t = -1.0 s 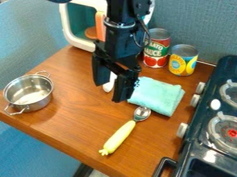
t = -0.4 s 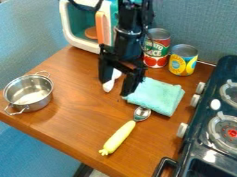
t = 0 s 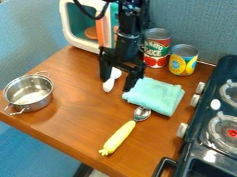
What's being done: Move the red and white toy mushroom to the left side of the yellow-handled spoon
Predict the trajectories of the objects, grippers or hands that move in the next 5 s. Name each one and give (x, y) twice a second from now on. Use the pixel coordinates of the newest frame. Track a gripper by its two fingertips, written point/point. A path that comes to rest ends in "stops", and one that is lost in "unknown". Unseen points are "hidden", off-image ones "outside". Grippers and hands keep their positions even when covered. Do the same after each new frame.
red and white toy mushroom: (110, 75) (110, 75) (110, 75) (110, 75) (110, 76) (102, 78) (86, 97) (84, 123) (90, 121) (97, 119) (100, 119)
black robot gripper: (104, 81)/(126, 91) (97, 80)/(119, 88) (96, 80)/(118, 86) (99, 83)/(119, 88) (101, 87)/(112, 91) (93, 89)/(103, 93) (73, 109)/(83, 114) (70, 135)/(80, 141) (78, 132)/(88, 139) (83, 130)/(95, 136) (89, 104)/(109, 112)

